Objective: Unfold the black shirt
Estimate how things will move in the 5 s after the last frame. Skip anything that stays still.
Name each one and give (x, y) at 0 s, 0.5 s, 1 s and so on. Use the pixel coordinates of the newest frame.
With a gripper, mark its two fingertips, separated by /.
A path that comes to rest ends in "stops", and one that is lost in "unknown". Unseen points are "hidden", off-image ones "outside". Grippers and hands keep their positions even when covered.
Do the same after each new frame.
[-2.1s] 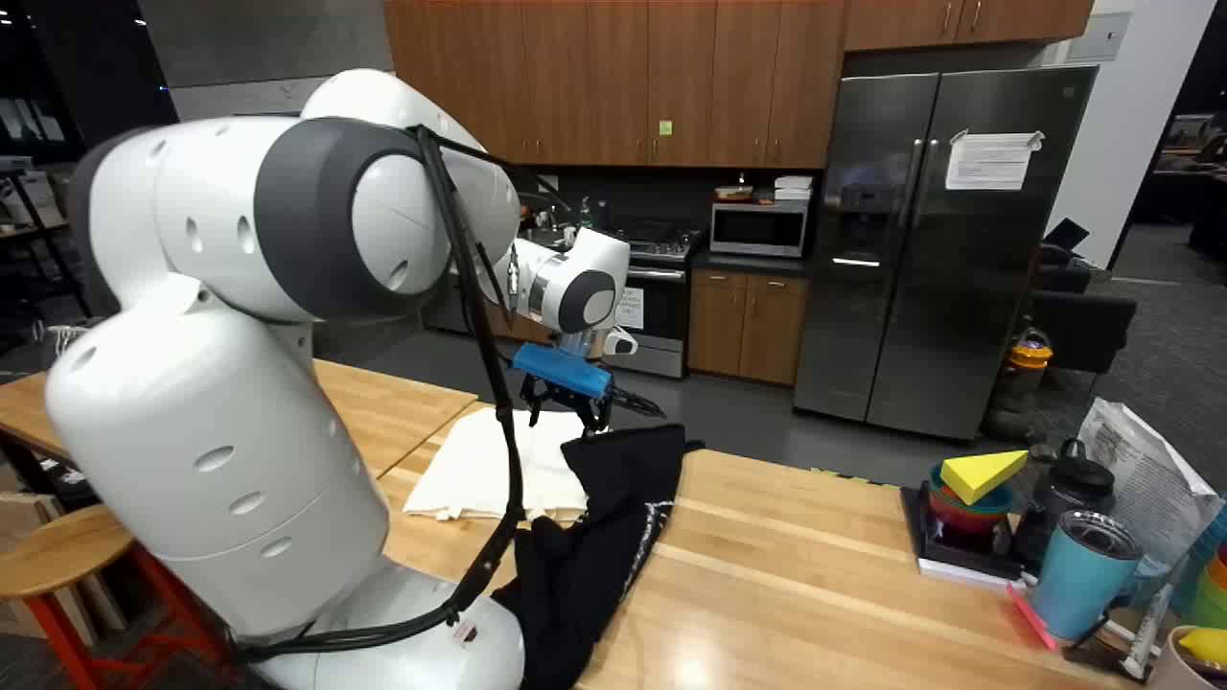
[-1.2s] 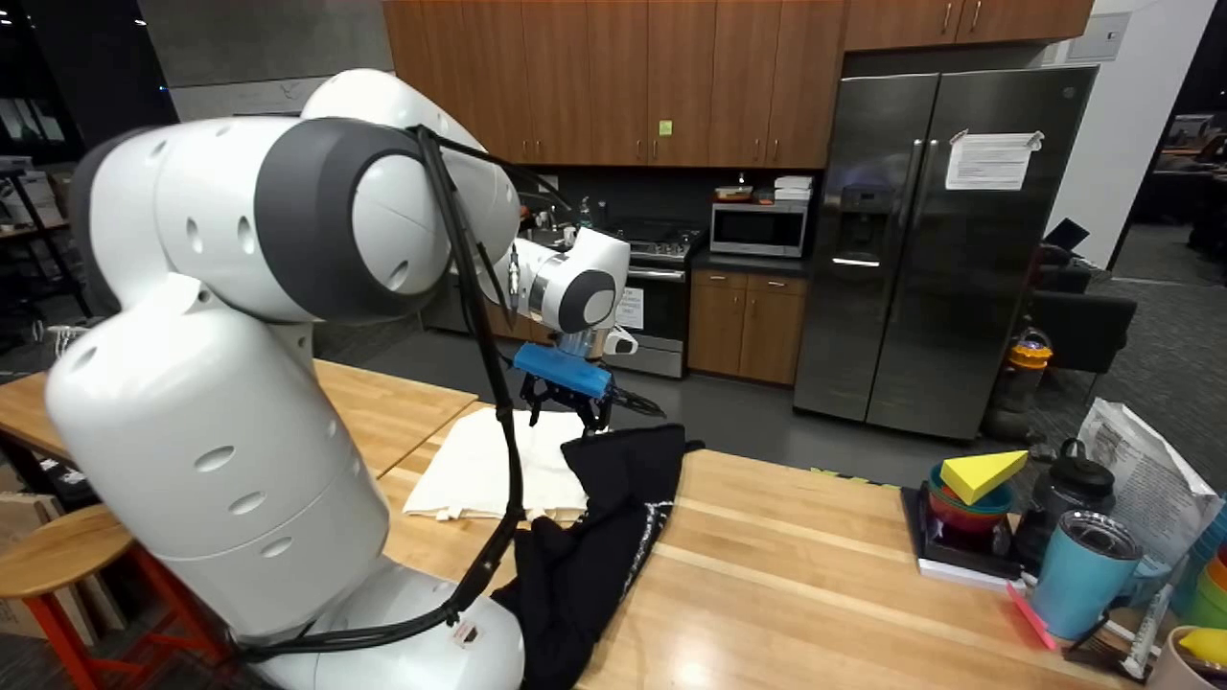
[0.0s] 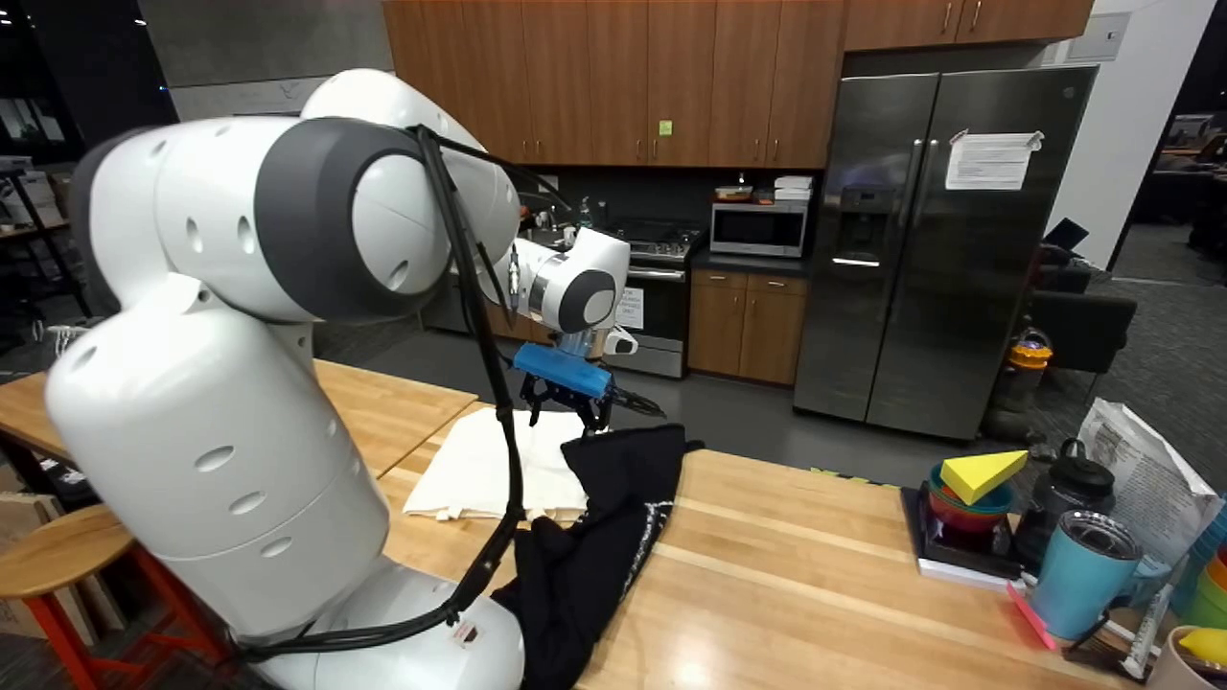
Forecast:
gripper: (581, 445)/(536, 427) (577, 442)/(532, 424) (563, 425)/(524, 404) (563, 428)/(531, 408) (565, 435)/(535, 418) (563, 436)/(534, 420) (547, 427)/(522, 406) (561, 424)/(547, 400) (585, 424)/(573, 399) (588, 425)/(574, 400) (588, 429)/(562, 412)

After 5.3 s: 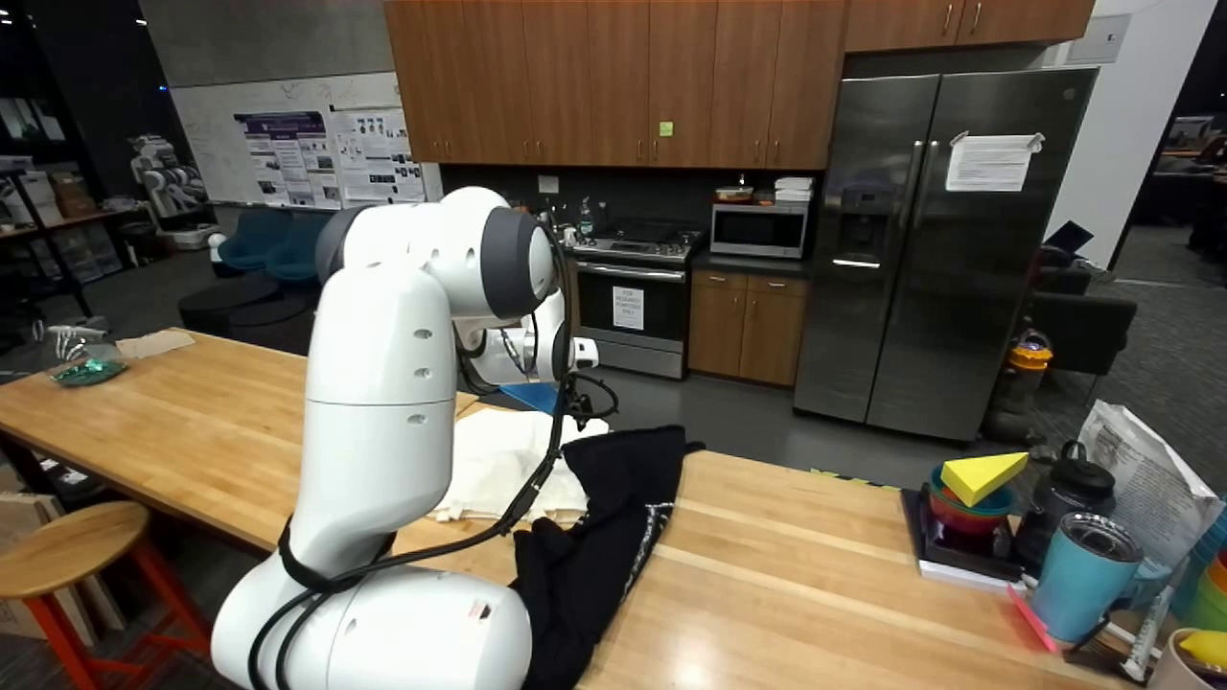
gripper: (582, 427)/(553, 412) (573, 429)/(543, 413) (573, 434)/(544, 419) (574, 440)/(547, 425) (574, 444)/(550, 429) (578, 445)/(556, 430) (578, 445)/(564, 436) (574, 447)/(568, 443) (579, 450)/(564, 439) (574, 449)/(569, 446) (582, 436)/(582, 436)

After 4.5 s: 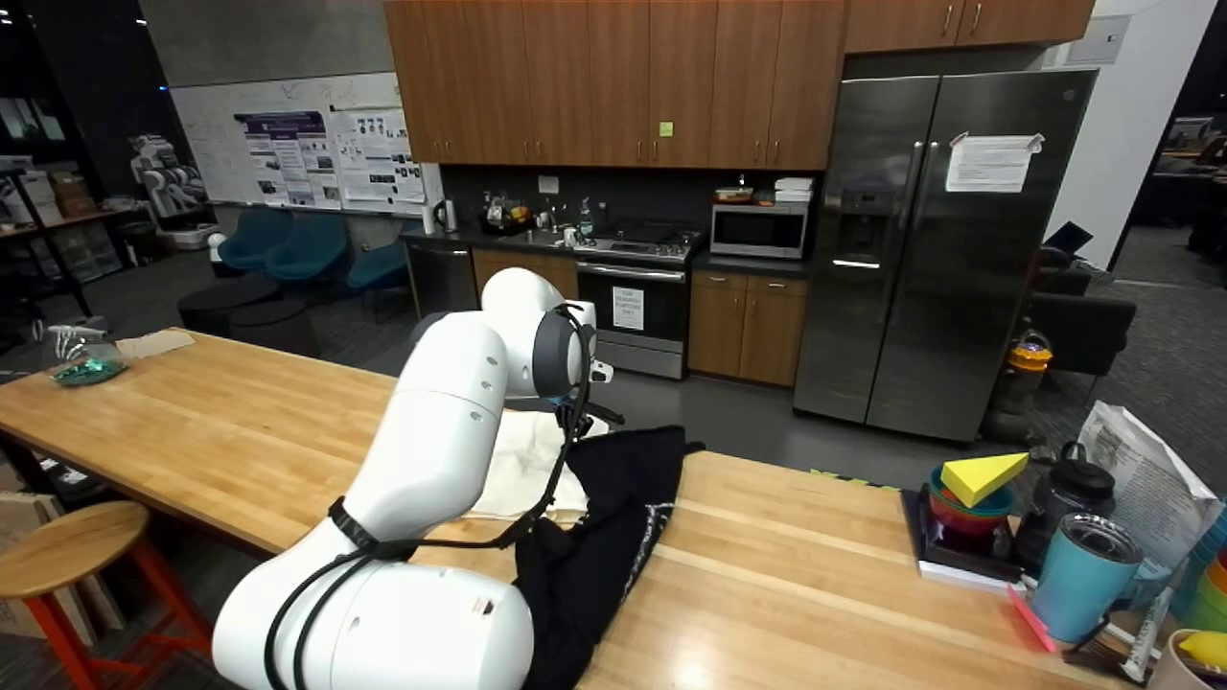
black shirt: (596, 540) (596, 540) (598, 539) (600, 537) (602, 537) (604, 537) (604, 535) (606, 535) (615, 533) stops
gripper: (574, 448)/(570, 446) (583, 435)/(583, 434) (607, 405)/(607, 405) (631, 396)/(631, 396) (652, 391)/(651, 390) (672, 385)/(672, 385) (676, 378)/(675, 378) (699, 368)/(698, 368) (735, 368)/(735, 368) (763, 385)/(763, 384) (780, 404)/(779, 404)

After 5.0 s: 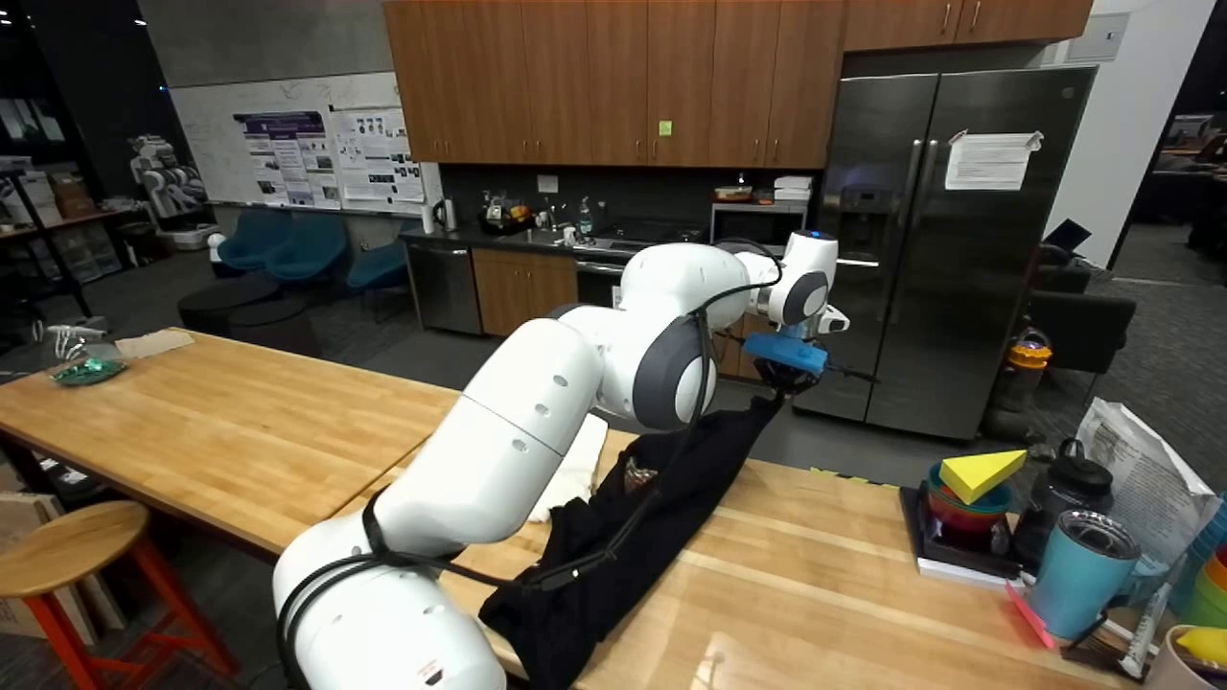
gripper: (780, 404)/(779, 404) (796, 405)/(785, 402) (796, 396)/(761, 389) (776, 398)/(732, 399) (734, 407)/(691, 410) (681, 433)/(637, 436) (647, 466)/(601, 466) (622, 502)/(577, 491) (578, 510)/(543, 482) (572, 510)/(551, 474) (585, 537)/(573, 498)

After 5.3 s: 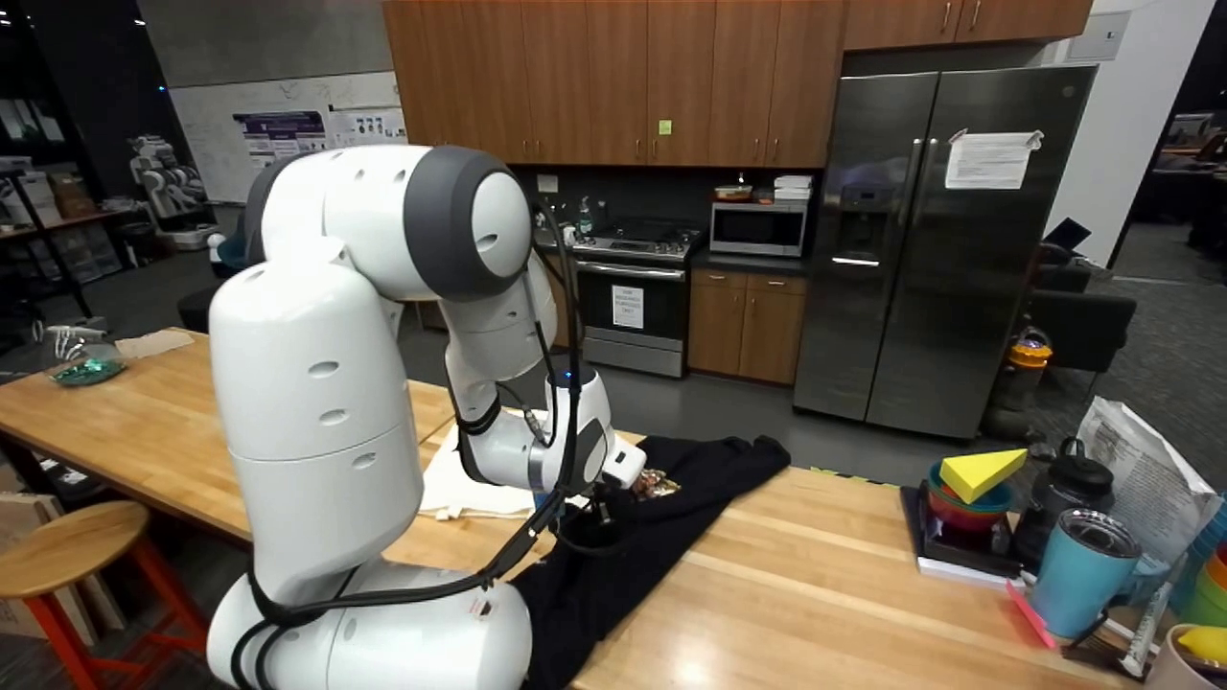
gripper: (611, 540)/(602, 512) (603, 497)/(602, 493) (586, 491)/(583, 483) (590, 484)/(579, 465) (596, 483)/(580, 464) (596, 501)/(579, 487) (598, 511)/(579, 501) (600, 516)/(582, 508) (597, 518)/(591, 515) (597, 510)/(597, 510) (611, 500)/(610, 500)

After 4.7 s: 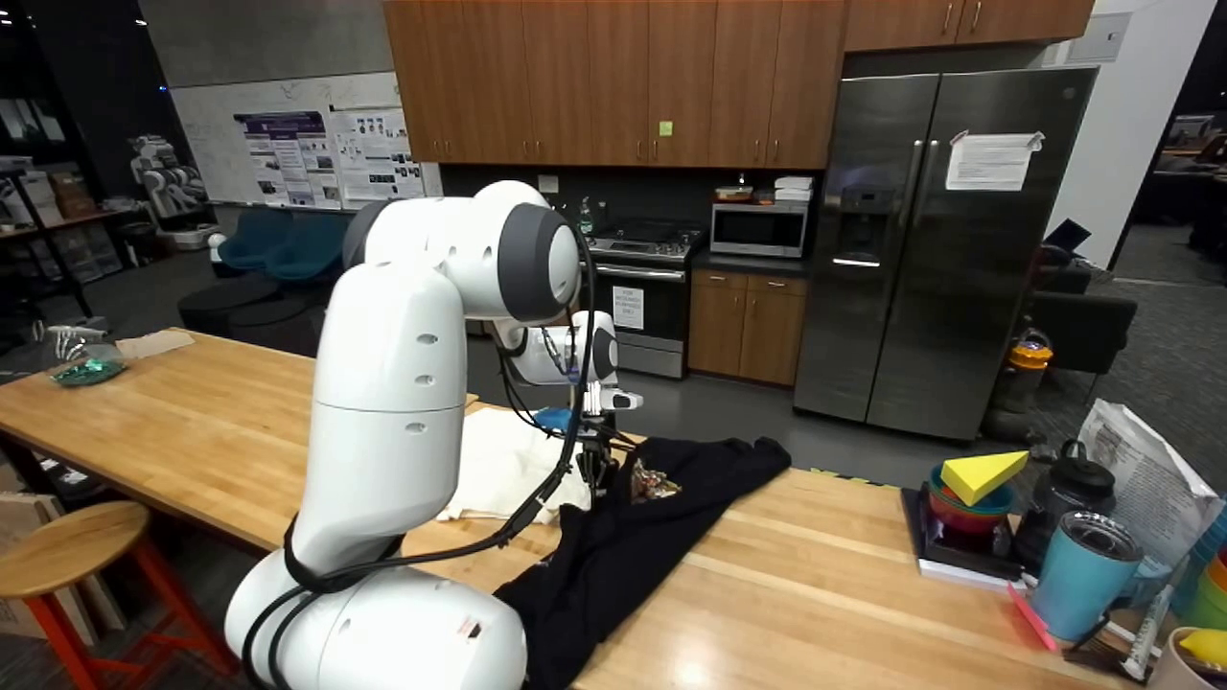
gripper: (600, 508)/(599, 508) (623, 494)/(622, 493) (665, 480)/(664, 480) (696, 471)/(696, 471) (706, 469)/(705, 468) (707, 470)/(706, 469) (708, 473)/(707, 473) (712, 476)/(711, 476) (720, 483)/(719, 482) (744, 488)/(744, 488) (780, 500)/(779, 499)

